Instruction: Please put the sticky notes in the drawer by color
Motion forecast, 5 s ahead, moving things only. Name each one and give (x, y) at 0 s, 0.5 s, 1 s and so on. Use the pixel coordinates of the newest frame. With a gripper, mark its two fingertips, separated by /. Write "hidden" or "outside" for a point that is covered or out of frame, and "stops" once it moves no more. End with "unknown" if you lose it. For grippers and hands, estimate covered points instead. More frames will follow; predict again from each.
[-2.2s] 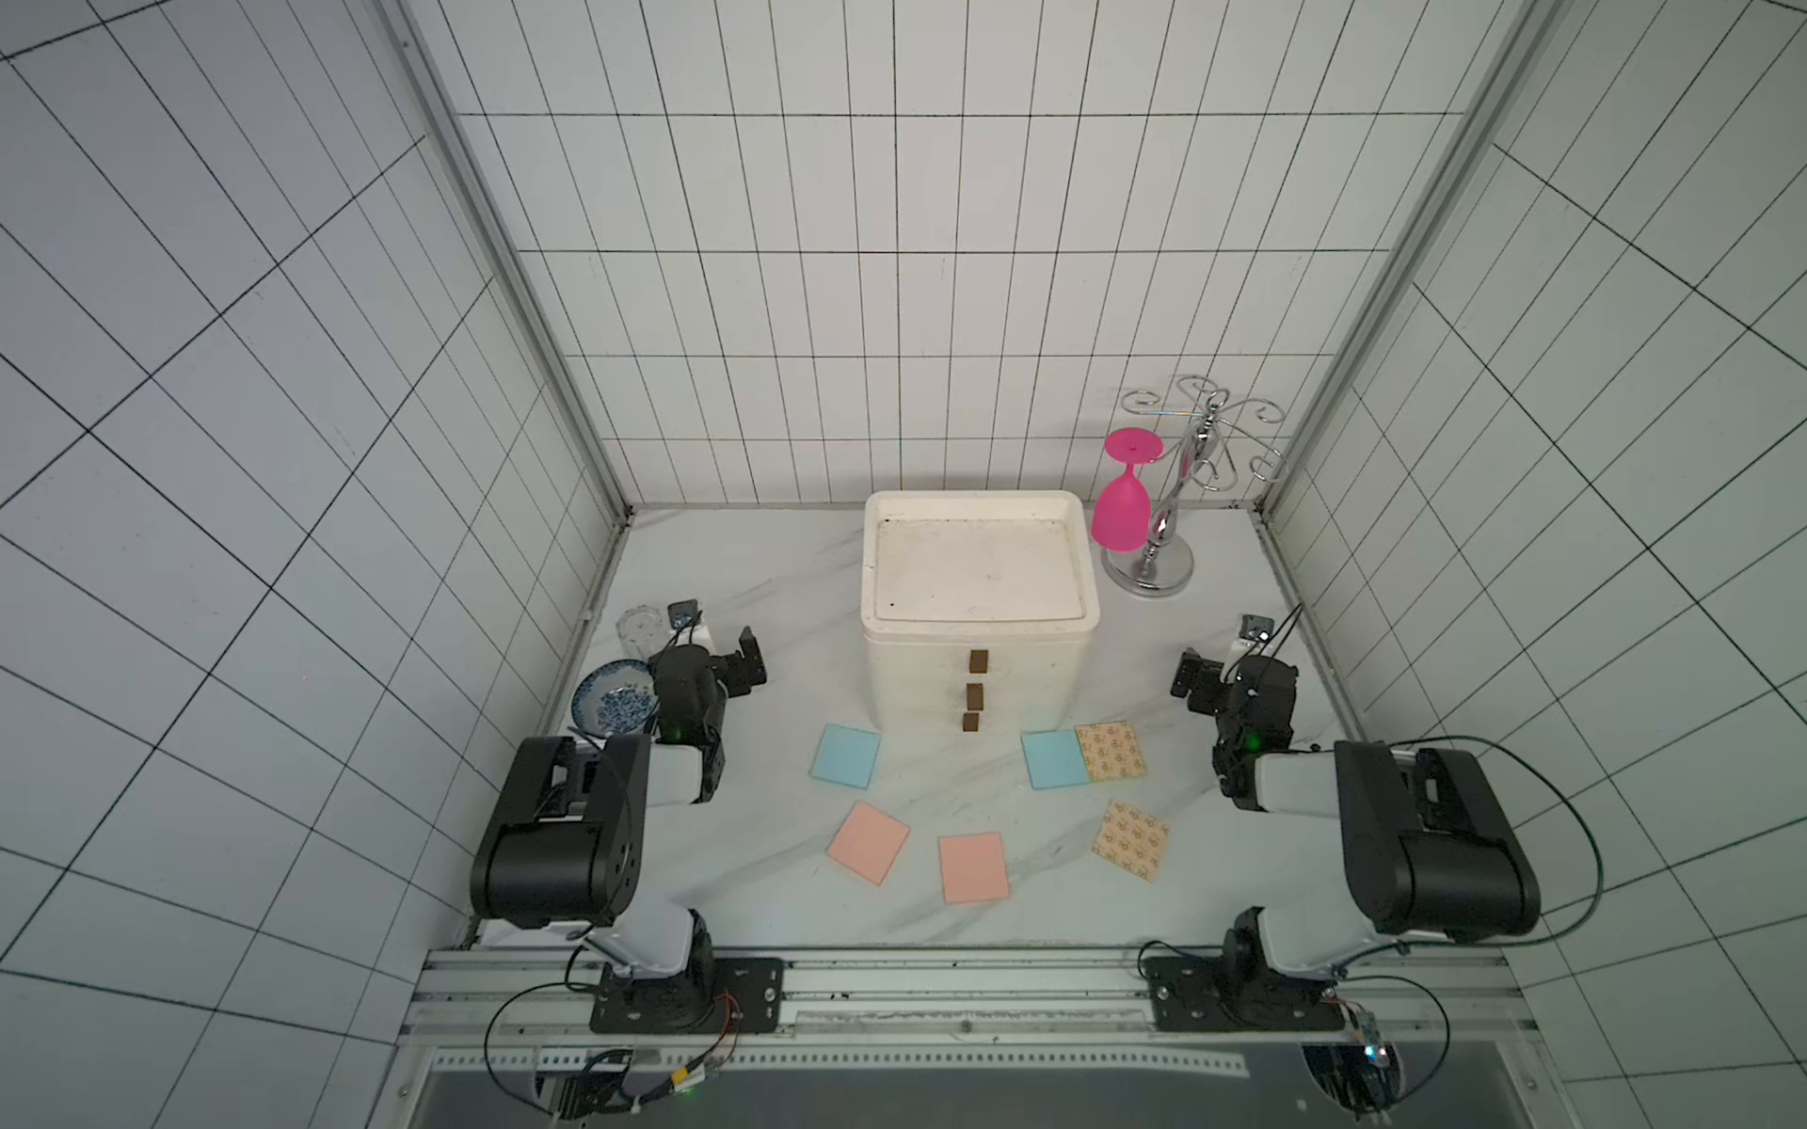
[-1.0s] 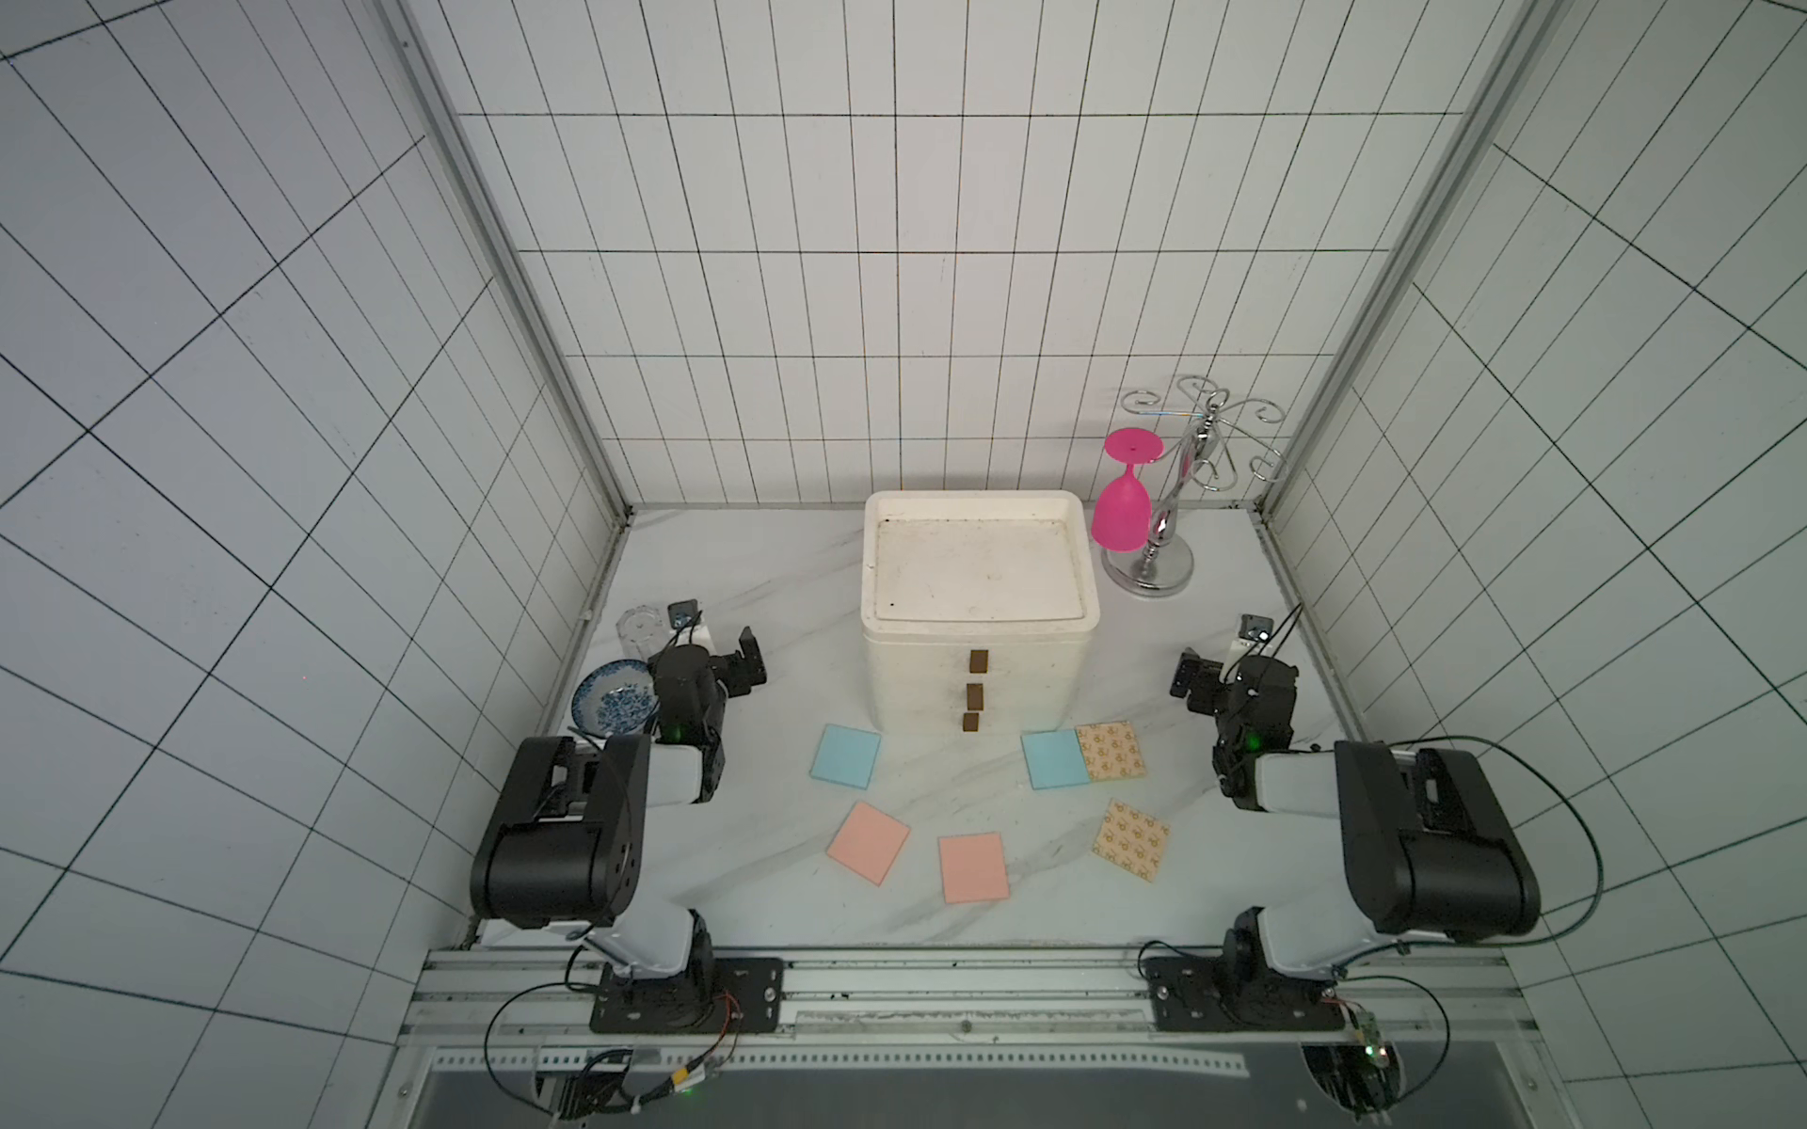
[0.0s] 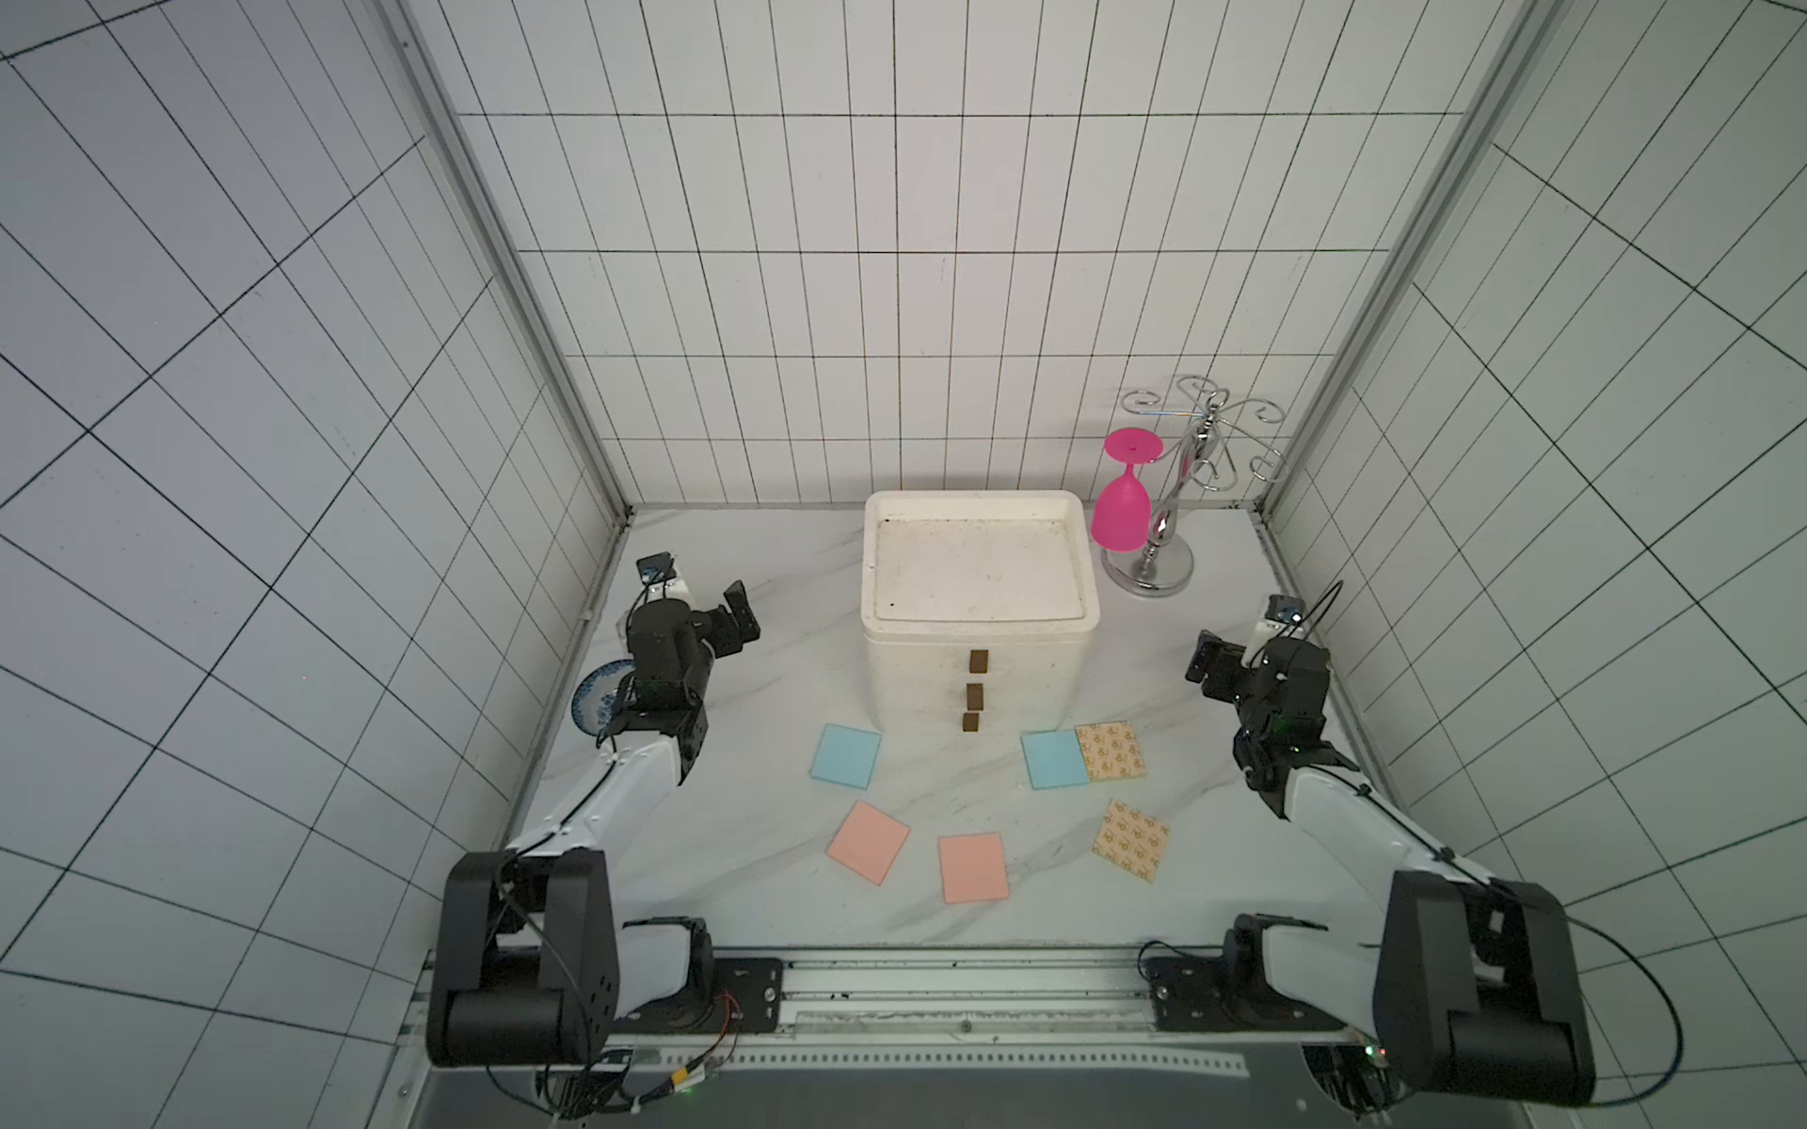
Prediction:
cream plastic drawer cabinet: (977, 607) (977, 607) (977, 607) (948, 577) (924, 550) stops
robot's left gripper: (671, 607)/(738, 587) (763, 643)/(807, 615) (841, 701)/(890, 685) (844, 670)/(894, 647) (838, 638)/(884, 613) (816, 609)/(864, 583) (794, 538)/(849, 516) (794, 561)/(850, 539) stops
robot's right gripper: (1202, 633)/(1269, 651) (1102, 665)/(1159, 667) (1052, 705)/(1105, 703) (1023, 655)/(1075, 653) (1000, 617)/(1053, 613) (1003, 603)/(1056, 598) (923, 679)/(975, 665) (925, 660)/(967, 654) (917, 661)/(956, 655) (926, 646)/(953, 643) (922, 650)/(944, 647)

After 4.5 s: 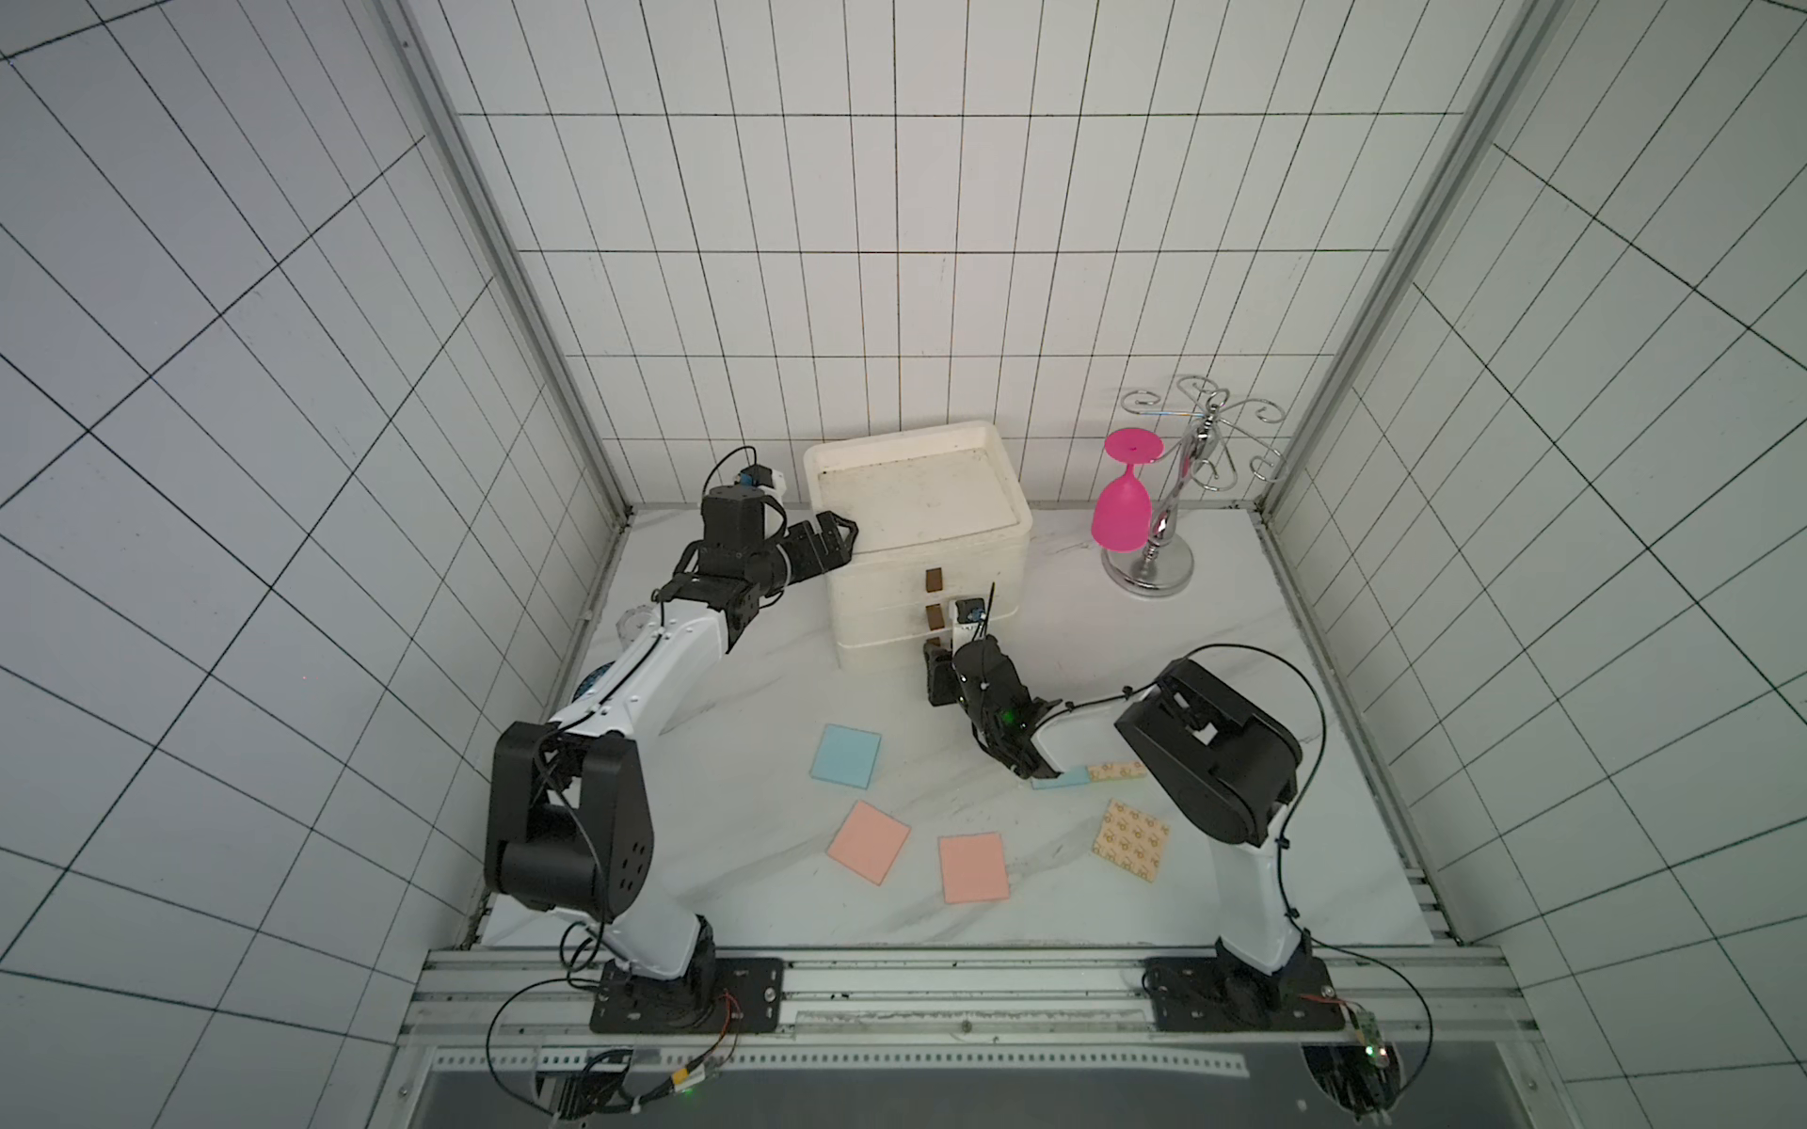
robot's right gripper: (926, 646)/(953, 643) (922, 650)/(944, 647) (933, 647)/(936, 647) (922, 641)/(954, 638) (932, 609)/(968, 605) (920, 578)/(955, 575) (929, 583)/(952, 581) (949, 577)/(952, 577) (962, 627)/(964, 627) (971, 675)/(973, 674) (966, 682)/(1006, 671)

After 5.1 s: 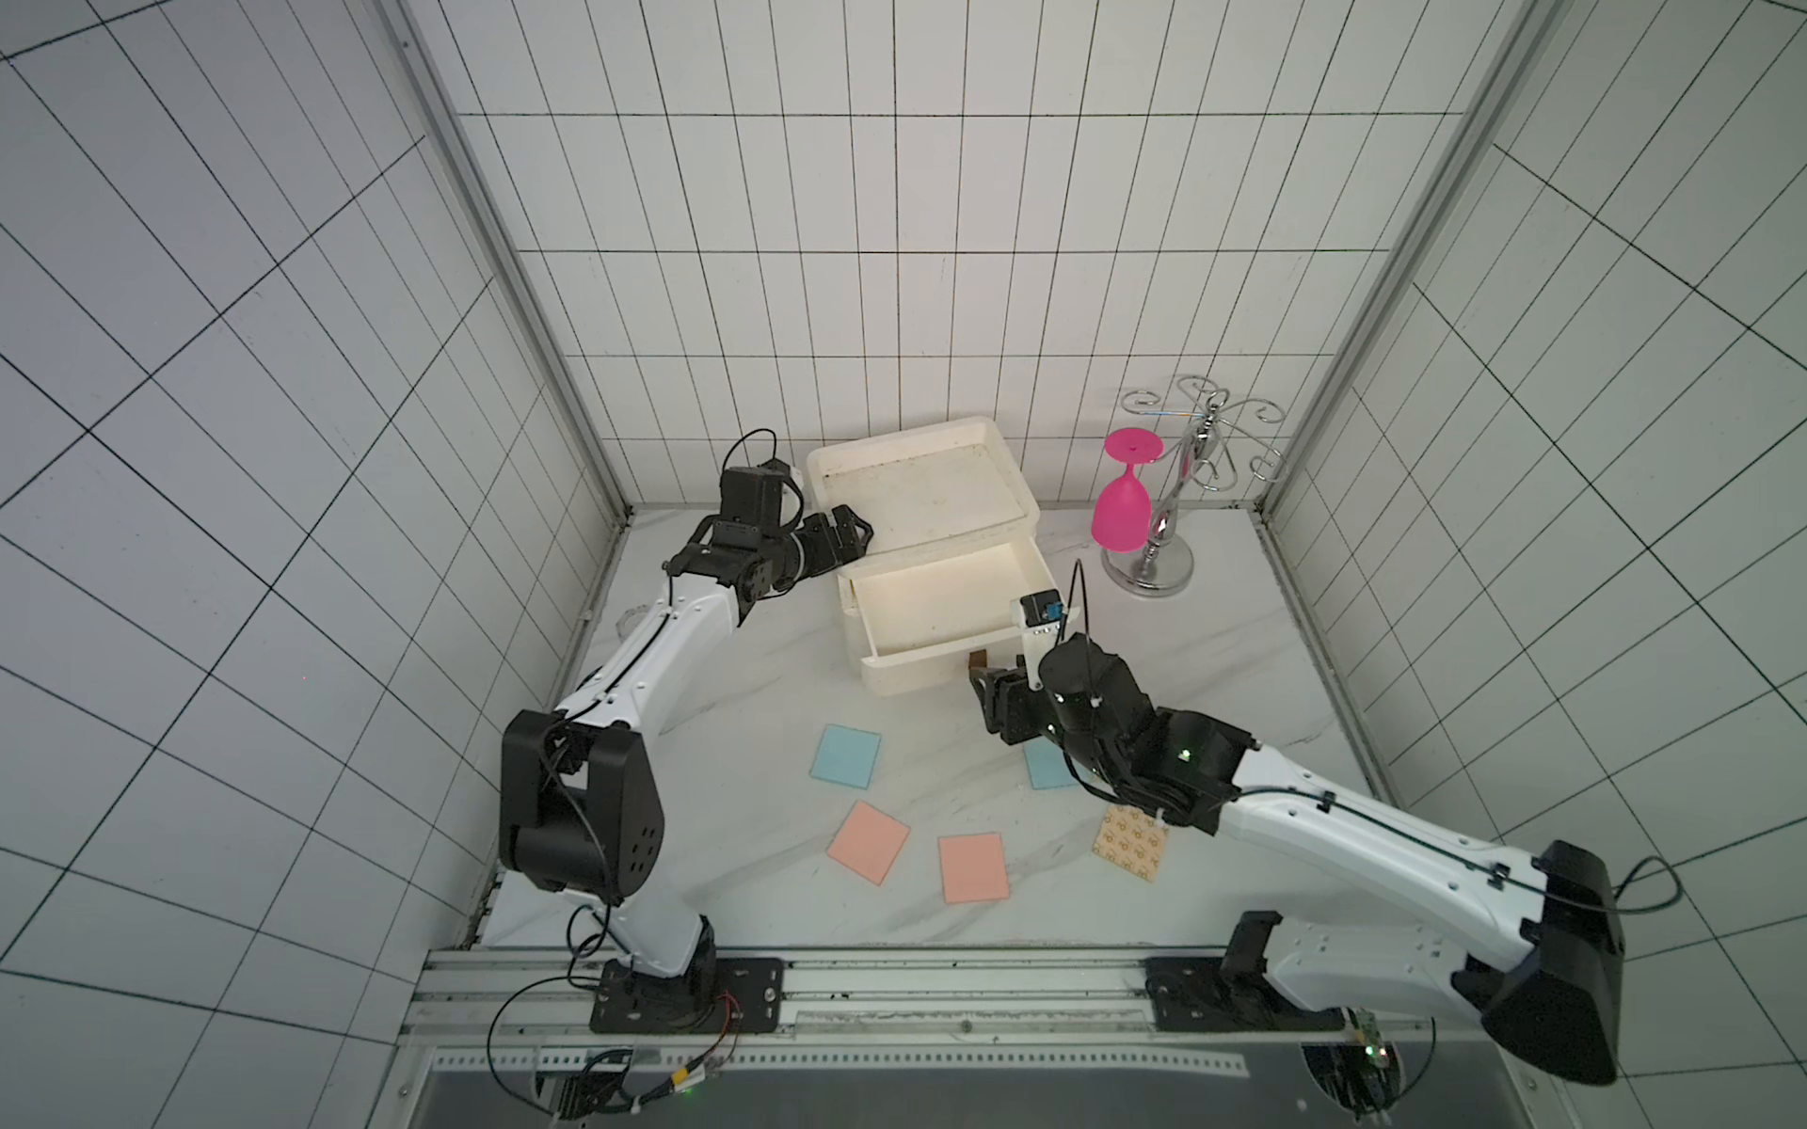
orange patterned sticky note: hidden (1110, 751) (1110, 751) (1105, 746) (1094, 738) stops
robot's left gripper: (818, 555)/(871, 531) (739, 613)/(798, 584) (753, 708)/(808, 673) (765, 718)/(820, 686) (772, 720)/(828, 690) (778, 717)/(833, 687) (777, 717)/(832, 687) stops
robot's right gripper: (971, 674)/(1017, 662) (1099, 644)/(1152, 651) (1133, 722)/(1184, 740) (1118, 761)/(1173, 772) (1086, 743)/(1142, 752) (1064, 726)/(1128, 736) (1053, 723)/(1119, 727) (1085, 721)/(1154, 738) (1077, 729)/(1142, 734) (1065, 730)/(1126, 723) (1053, 745)/(1115, 729)

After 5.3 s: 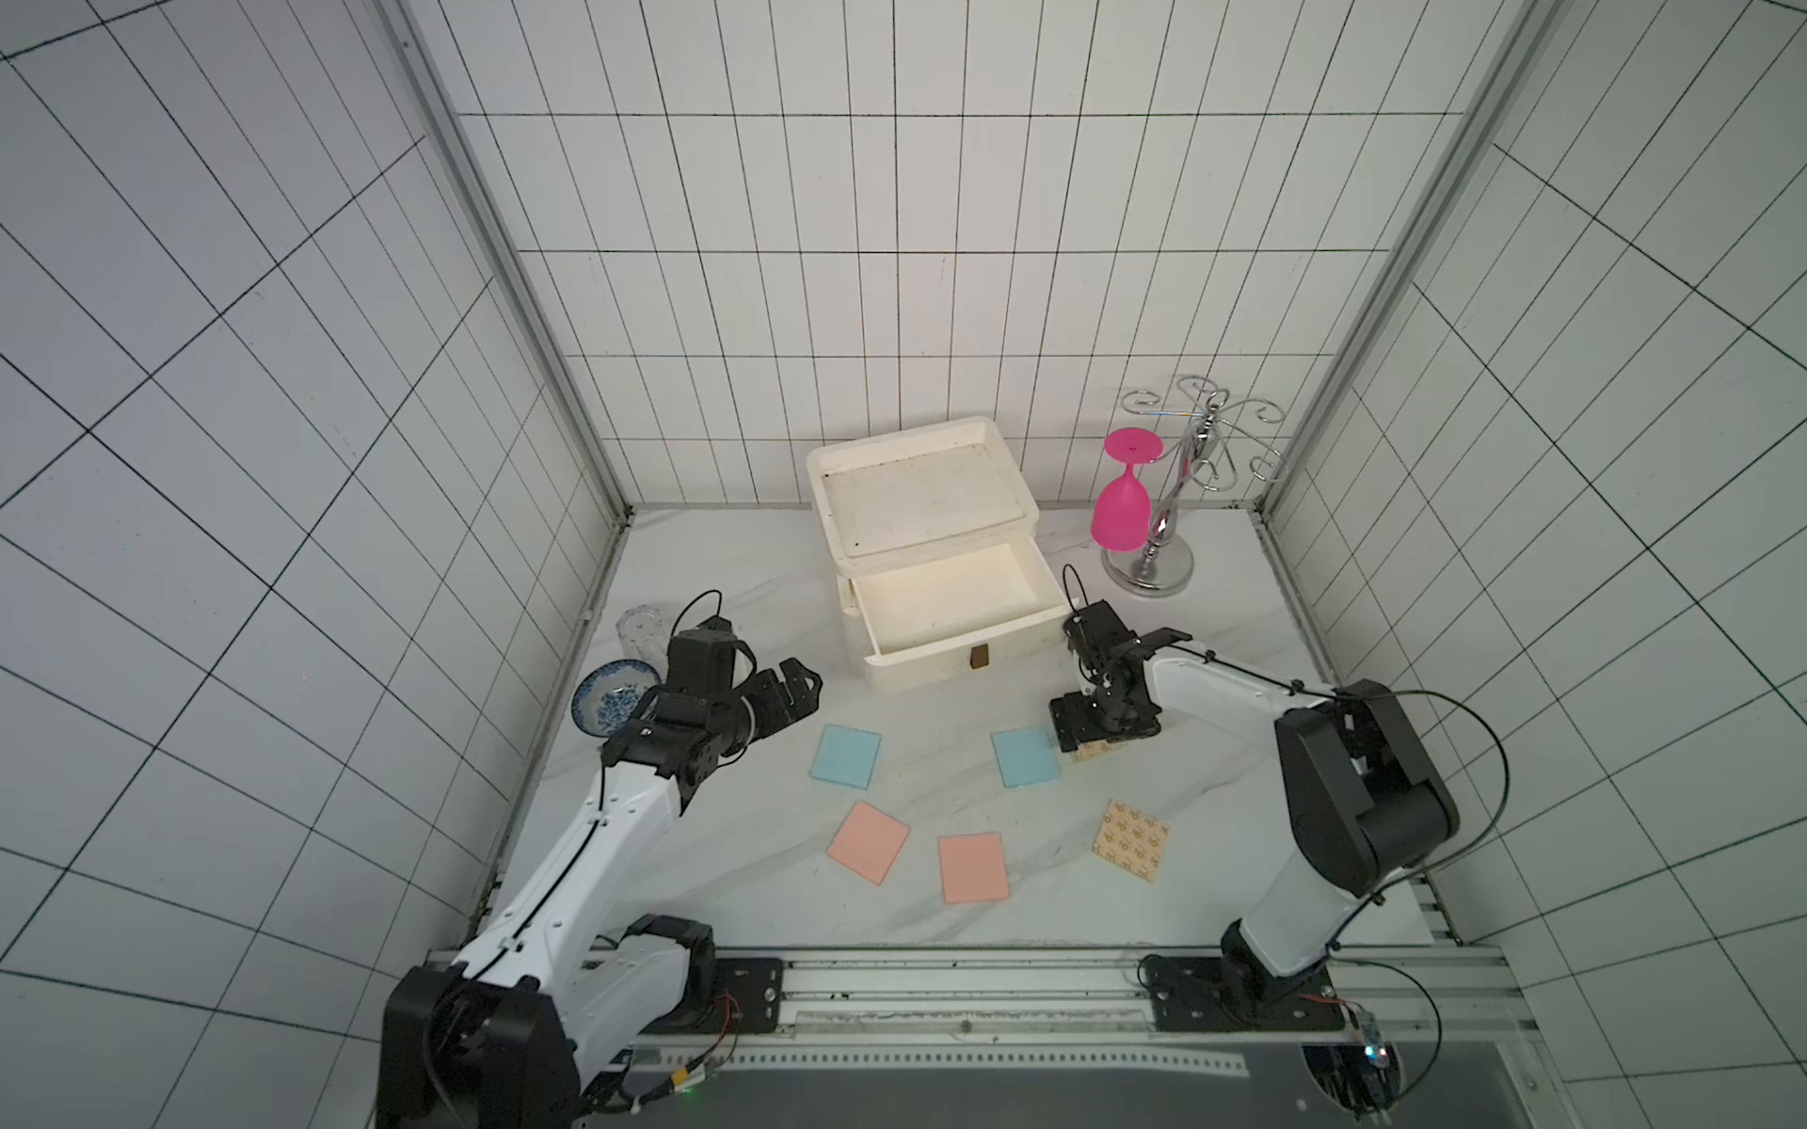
orange patterned sticky note: (1084, 731) (1084, 728) (1101, 723) (1104, 669) (1053, 655) (1032, 647) (1023, 639) (1027, 633) (929, 593) (937, 581) (945, 573)
robot's left gripper: (763, 712)/(819, 681) (765, 711)/(820, 681) (764, 707)/(820, 677) (789, 658)/(843, 632) (934, 649)/(973, 630) (985, 643)/(1006, 625) (1000, 637)/(1010, 626) (1003, 633)/(1006, 630) (899, 589)/(901, 586) (910, 574)/(910, 572) (911, 564)/(910, 562)
robot's right gripper: (1063, 740)/(1120, 730) (1054, 738)/(1116, 732) (1074, 737)/(1120, 735) (1081, 699)/(1127, 698) (1029, 692)/(1068, 681) (1005, 673)/(1035, 664) (997, 667)/(1023, 660) (994, 668)/(1025, 660) (1052, 621)/(1080, 630) (998, 590)/(1000, 608) (982, 583)/(978, 602)

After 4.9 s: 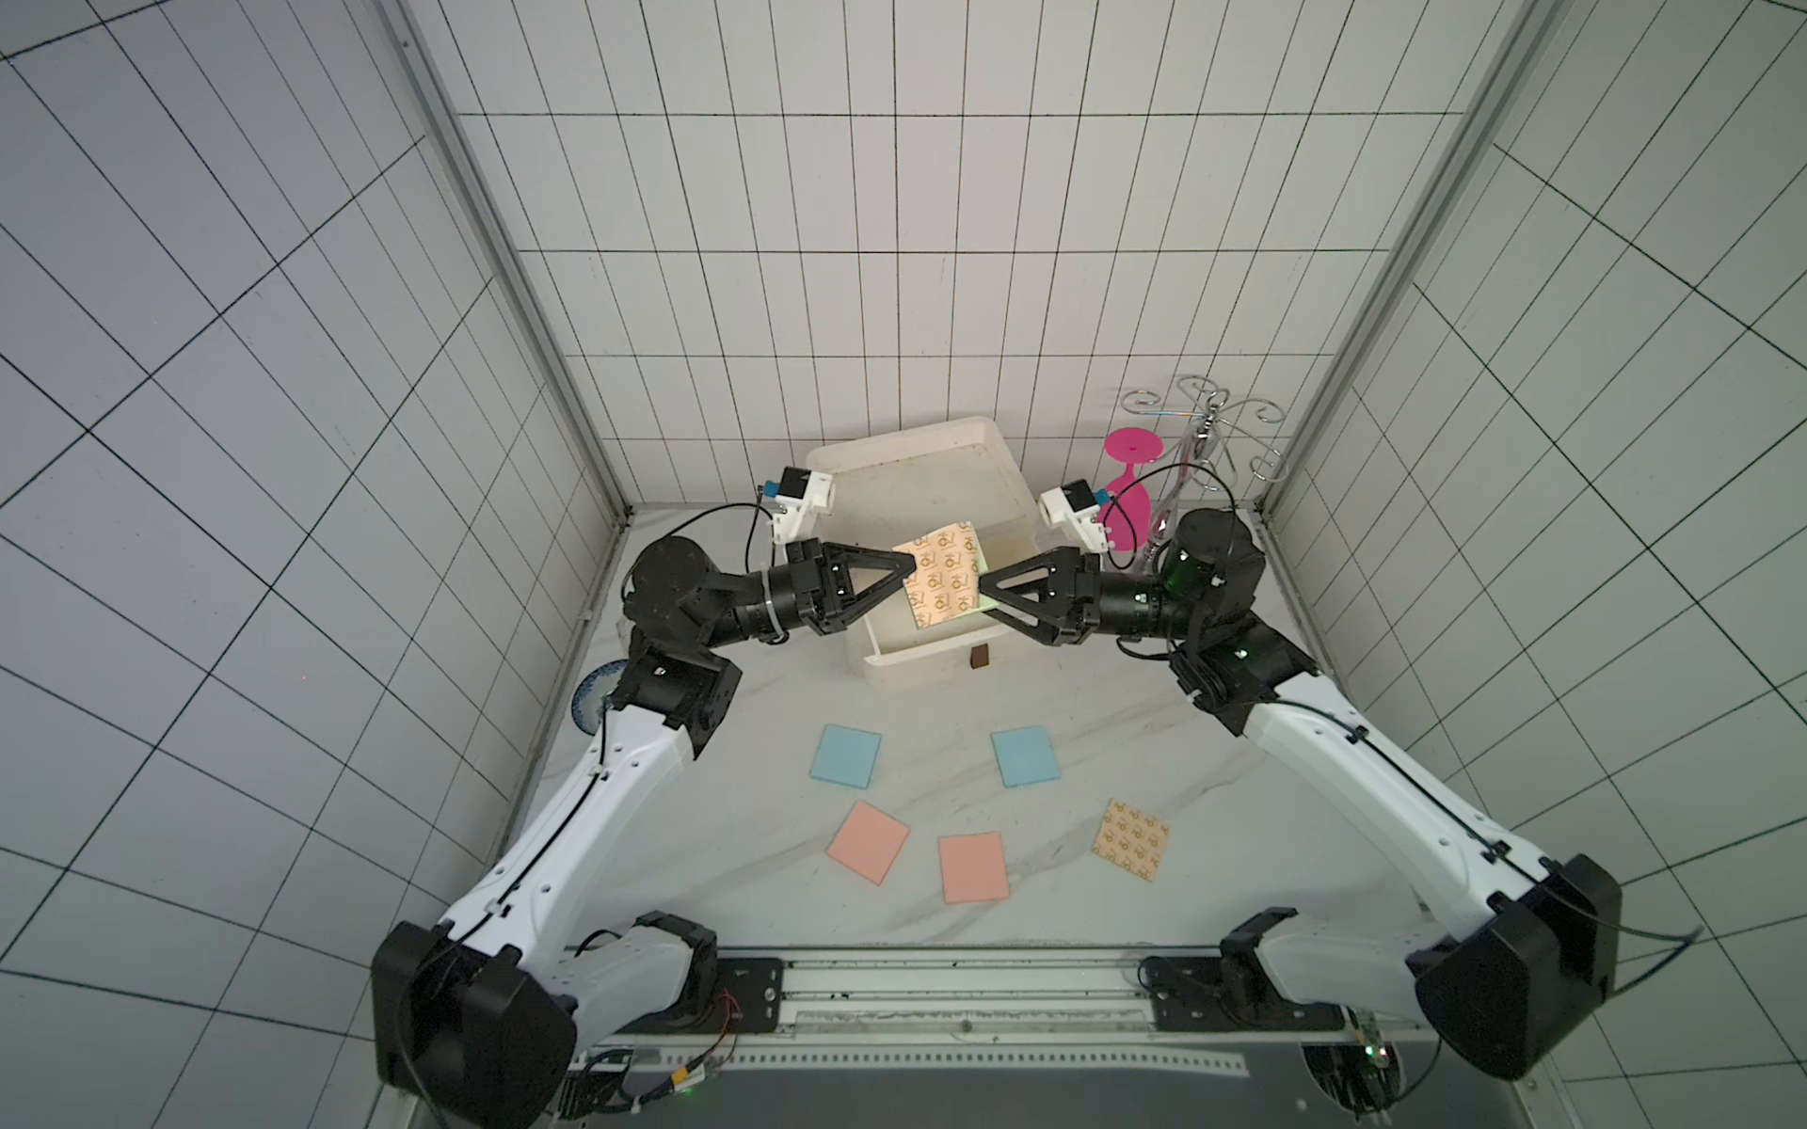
orange patterned sticky note: (946, 573) (948, 577) (959, 581) (970, 573) (972, 580) (967, 597) stops
orange patterned sticky note: (1132, 838) (1132, 838) (1132, 838) (1132, 838) (1132, 838) (1132, 838) (1132, 838) (1132, 838) (1132, 838) (1130, 838) (1111, 806)
robot's left gripper: (913, 566)/(912, 563) (908, 567)/(908, 563) (918, 573)/(917, 570) (897, 581)/(901, 565) (833, 609)/(851, 588) (832, 620)/(851, 599) (879, 650)/(904, 637) (936, 702)/(968, 695) stops
robot's right gripper: (980, 584)/(977, 603) (1007, 564)/(996, 583) (969, 577)/(964, 590) (979, 583)/(978, 586) (984, 575)/(988, 578) (973, 577)/(996, 588) (1059, 581)/(1111, 590) (1103, 795)/(1174, 817) (1103, 810)/(1171, 843) (1099, 820)/(1162, 853) (1095, 819)/(1147, 839)

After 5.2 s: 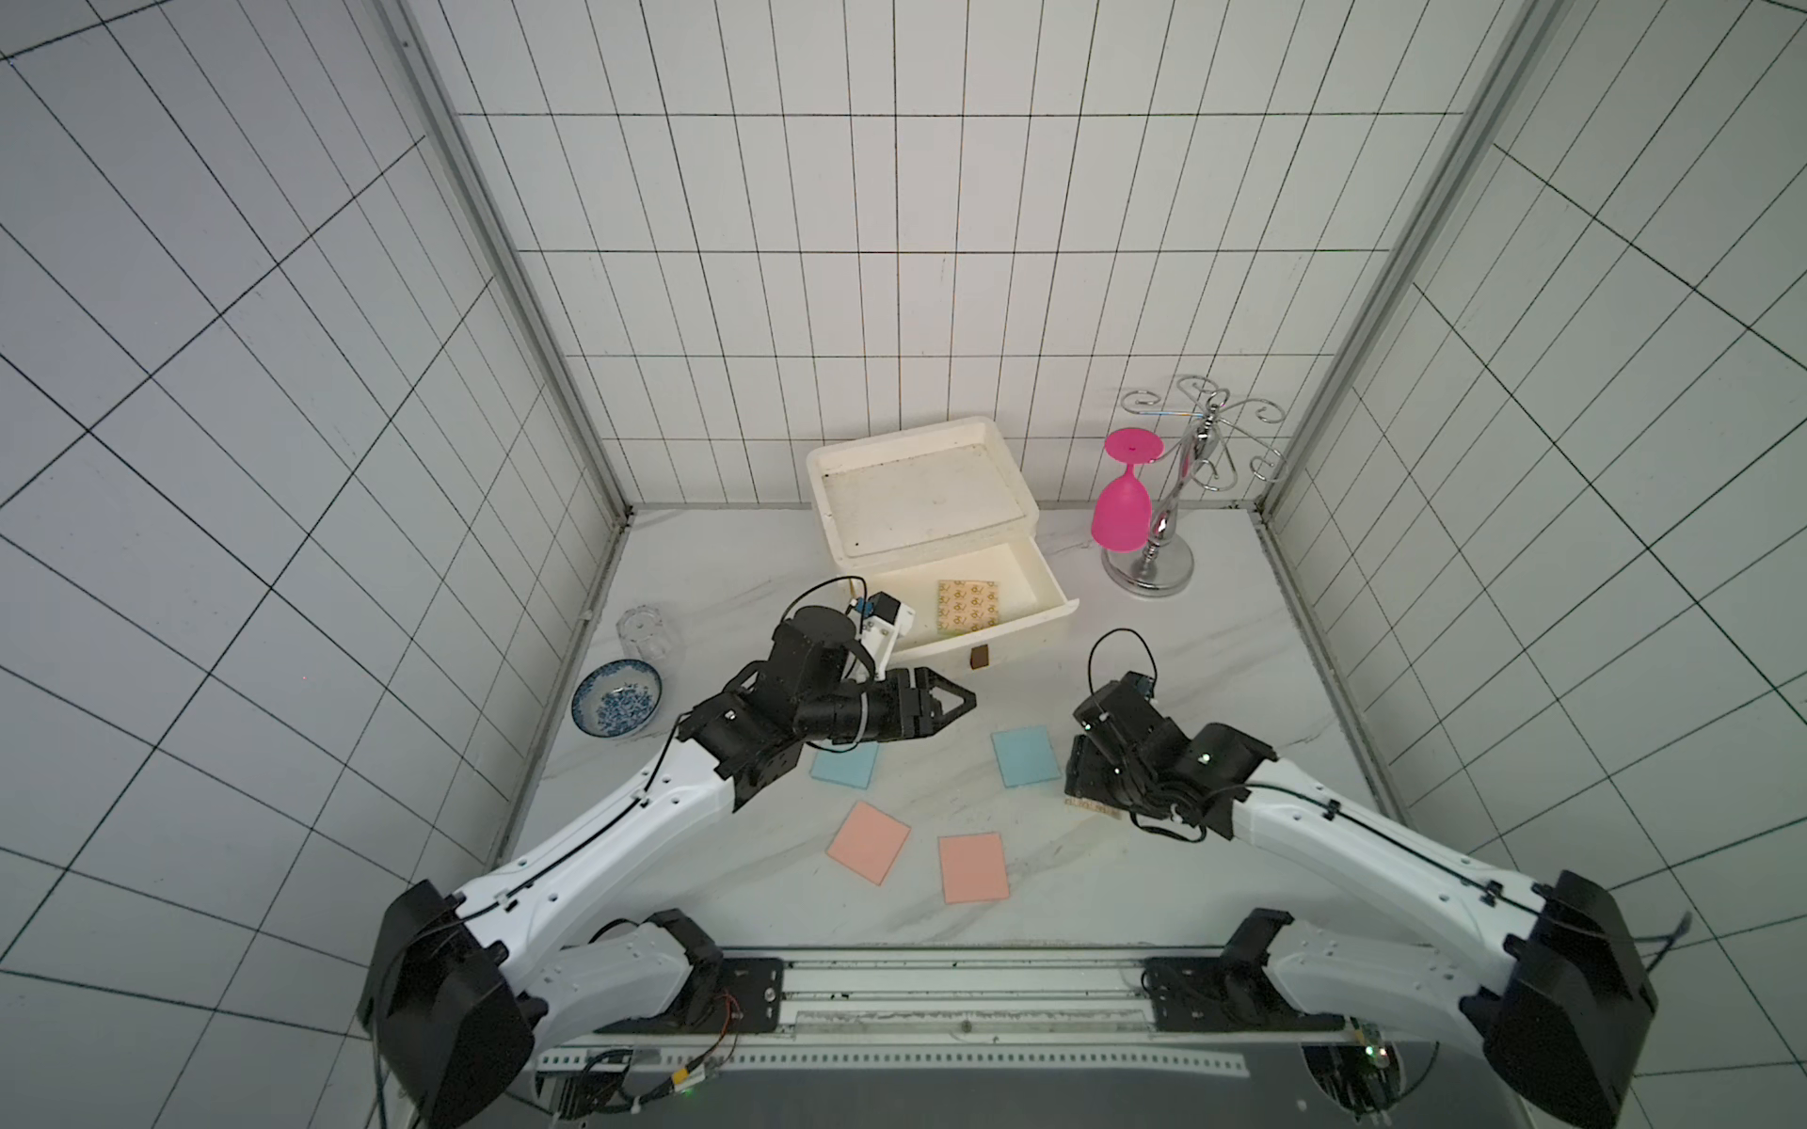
orange patterned sticky note: (1098, 785) (1037, 730) (1020, 722) (1001, 699) (962, 655) (952, 622) (952, 606) (952, 612) (956, 604) stops
robot's left gripper: (942, 705)/(973, 699) (922, 677)/(943, 661) (966, 703)/(985, 688) (991, 700)/(1001, 692) (964, 662)/(965, 661) (912, 605)/(912, 604) (912, 593)/(911, 592) (913, 602)/(913, 596) (860, 614)/(871, 600) (858, 640)/(871, 626) (857, 651)/(872, 636)
robot's right gripper: (1069, 769)/(1120, 782) (1017, 736)/(1060, 723) (998, 724)/(1035, 706) (988, 721)/(1022, 704) (990, 705)/(1034, 689) (991, 612)/(1003, 628) (977, 590)/(978, 603) (972, 607)/(972, 609) (991, 603)/(993, 605) (963, 582)/(965, 584) (969, 588)/(981, 592)

